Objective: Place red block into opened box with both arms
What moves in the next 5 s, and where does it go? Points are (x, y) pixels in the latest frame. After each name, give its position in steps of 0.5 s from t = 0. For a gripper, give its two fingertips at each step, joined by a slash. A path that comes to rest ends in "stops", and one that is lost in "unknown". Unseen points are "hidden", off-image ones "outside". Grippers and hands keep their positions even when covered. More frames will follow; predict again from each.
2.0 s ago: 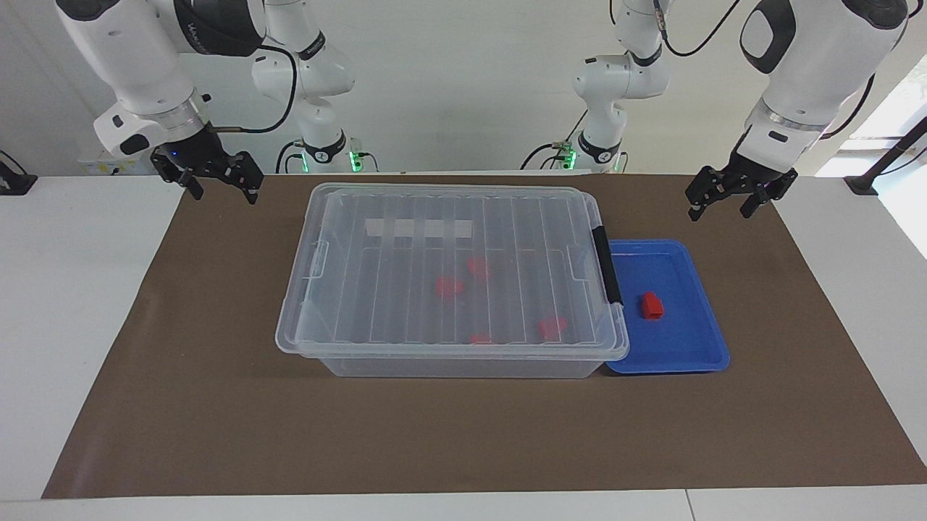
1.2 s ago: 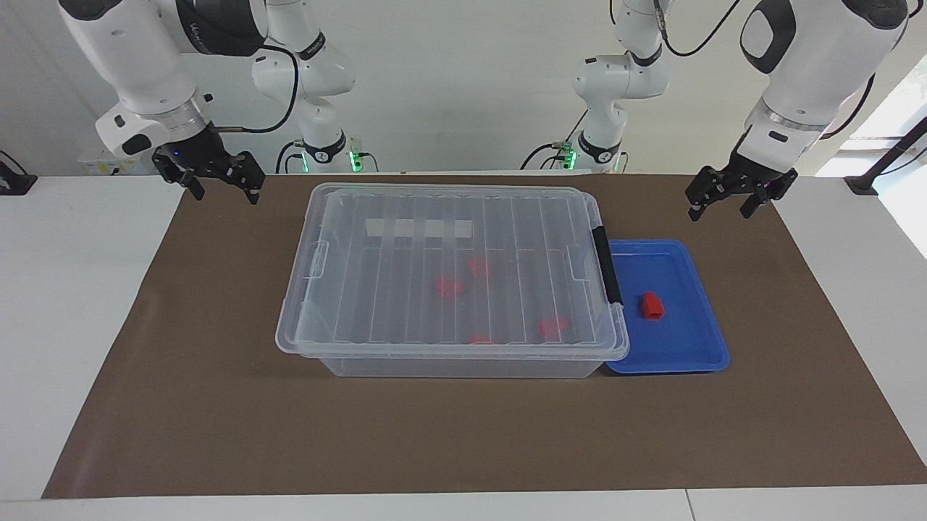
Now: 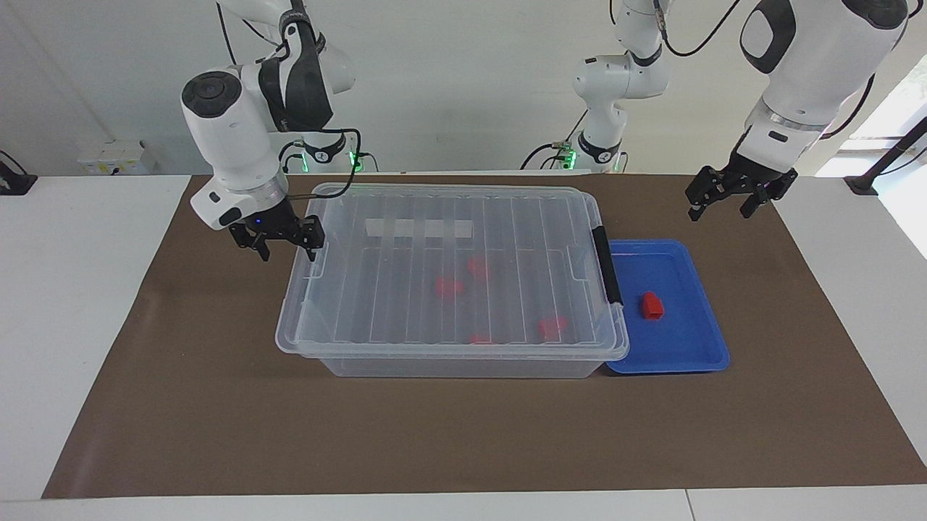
clear plastic box lid: (450, 266) (450, 266) (450, 266) (419, 266) (393, 265) (369, 263) (360, 263) (354, 262) (348, 262) stops
robot's left gripper: (699, 216)/(748, 211) (699, 216)/(748, 211) (699, 216)/(748, 211) (699, 216)/(748, 211) (699, 216)/(748, 211) (699, 216)/(748, 211) (699, 220)/(748, 215) (688, 258)/(733, 253) (664, 293)/(703, 288) (651, 306)/(686, 303) (655, 306)/(669, 305)
robot's right gripper: (269, 258)/(312, 258) (274, 261)/(316, 261) (259, 261)/(301, 262) (231, 263)/(275, 262) (202, 261)/(247, 261) (177, 258)/(222, 257) (172, 258)/(218, 256) (167, 257)/(213, 255) (161, 256)/(207, 254) (162, 254)/(208, 251) (165, 243)/(213, 238)

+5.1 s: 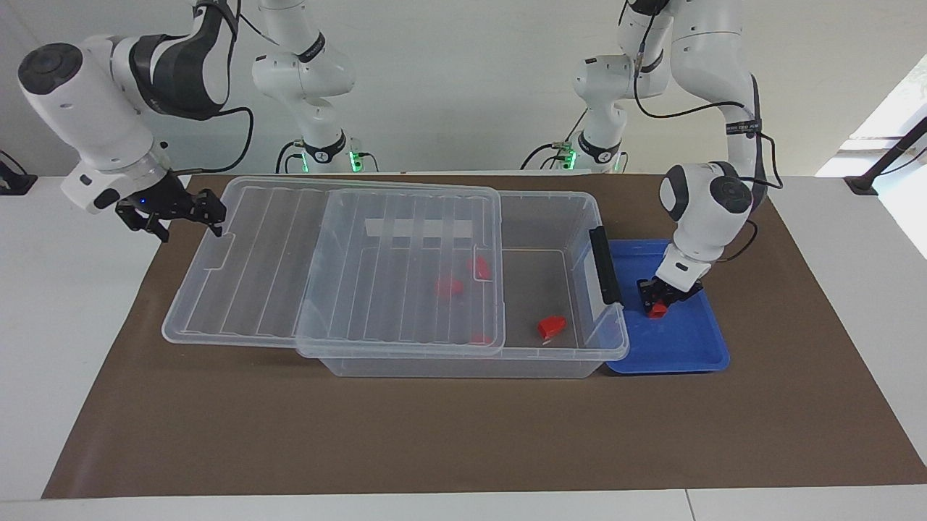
red block: (656, 305) (665, 295) (658, 261) (603, 256) (563, 259) (546, 268) (537, 279) stops
robot's left gripper: (654, 306)/(668, 304) (669, 285)/(683, 284) (662, 259)/(679, 258) (591, 251)/(607, 249) (553, 258)/(568, 257) (536, 273)/(551, 271) (531, 282)/(544, 281) (527, 284)/(547, 281) (533, 266)/(572, 259) (585, 219)/(627, 212) (651, 220)/(696, 214)
robot's right gripper: (167, 238)/(216, 233) (182, 204)/(234, 200) (187, 203)/(239, 201) (186, 206)/(237, 204) (182, 208)/(234, 207) (182, 208)/(234, 206) (182, 208)/(234, 206) (182, 208)/(234, 206) (182, 208)/(234, 206) (181, 212)/(233, 211) (158, 235)/(190, 232)

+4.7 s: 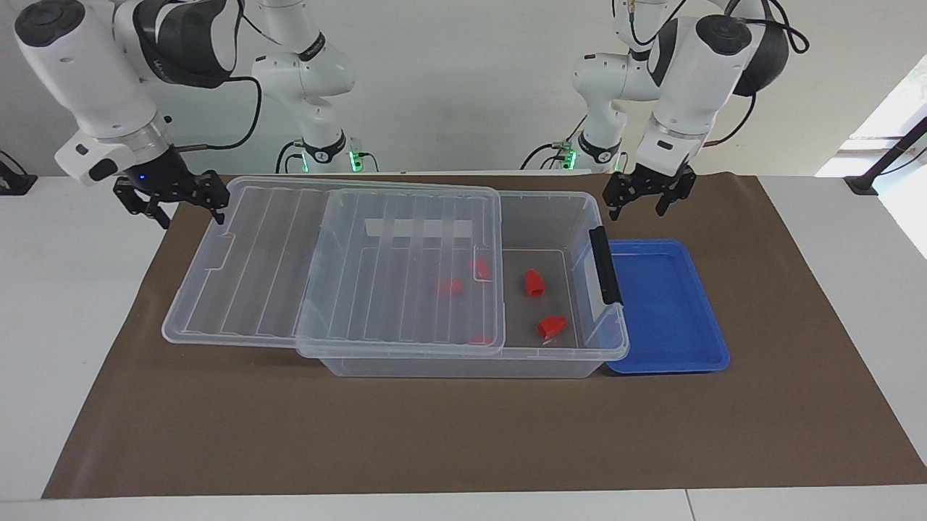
clear plastic box lid: (346, 262) (346, 262) (346, 262) (349, 262) (356, 262) (385, 263) (407, 265) (421, 265) (431, 265) stops
robot's left gripper: (615, 216)/(659, 210) (680, 222)/(726, 216) (709, 221)/(756, 213) (706, 220)/(753, 212) (705, 218)/(753, 210) (711, 218)/(758, 210) (709, 211)/(756, 203) stops
robot's right gripper: (170, 223)/(220, 219) (168, 240)/(178, 239) (182, 246)/(183, 246) (194, 250)/(195, 250) (205, 255)/(206, 255) (231, 261)/(231, 261) (254, 265)/(254, 265) (268, 265)/(268, 265) (276, 265)/(276, 265) (283, 264)/(284, 264) (283, 264)/(284, 264)

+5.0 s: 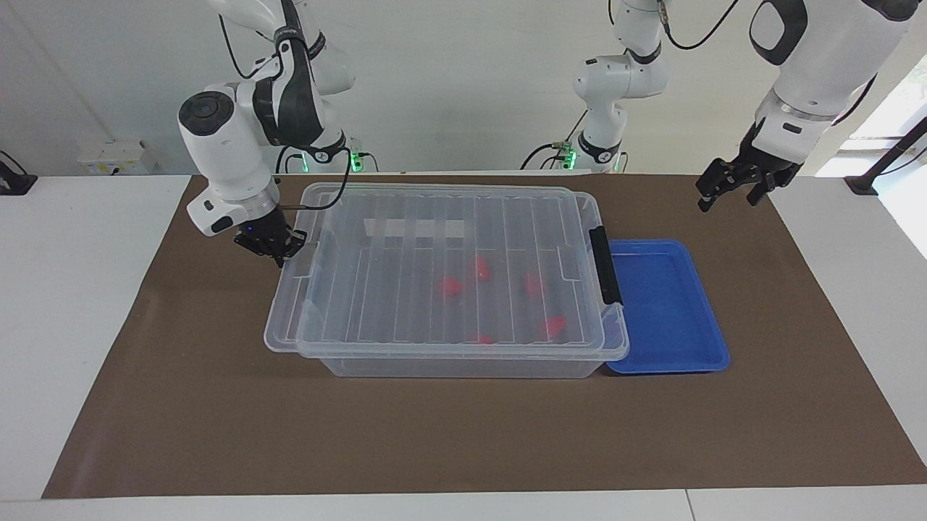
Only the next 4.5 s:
robot's right gripper: (283, 264)/(284, 264) (285, 264)/(286, 264) (297, 262)/(298, 262) (298, 262)/(298, 262) (294, 254)/(295, 254) (250, 218)/(250, 218) (216, 195)/(244, 197) (202, 191)/(252, 195) stops

